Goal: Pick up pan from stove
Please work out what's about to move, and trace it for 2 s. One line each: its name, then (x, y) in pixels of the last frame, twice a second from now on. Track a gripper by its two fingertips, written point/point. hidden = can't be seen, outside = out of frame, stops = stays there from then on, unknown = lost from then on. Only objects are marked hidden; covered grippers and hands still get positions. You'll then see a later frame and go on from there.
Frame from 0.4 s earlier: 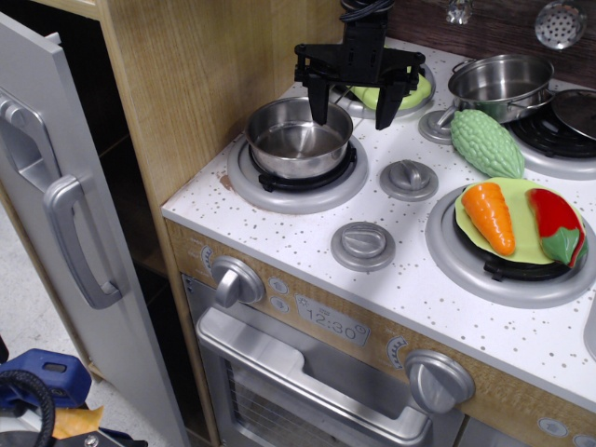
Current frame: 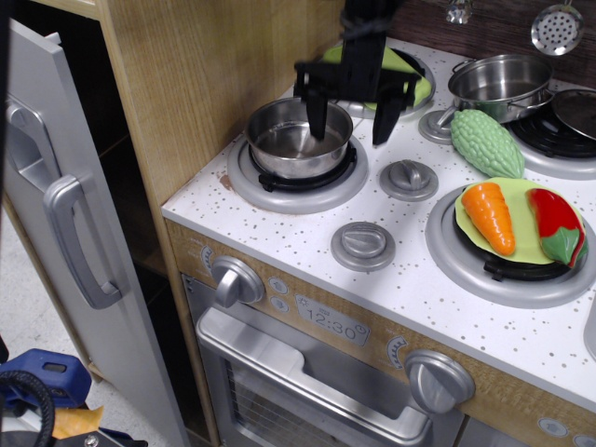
black robot gripper: (319, 139)/(378, 143) (318, 146)/(373, 150) (328, 152)/(359, 157) (339, 151)/(350, 154) (347, 140)/(358, 142)

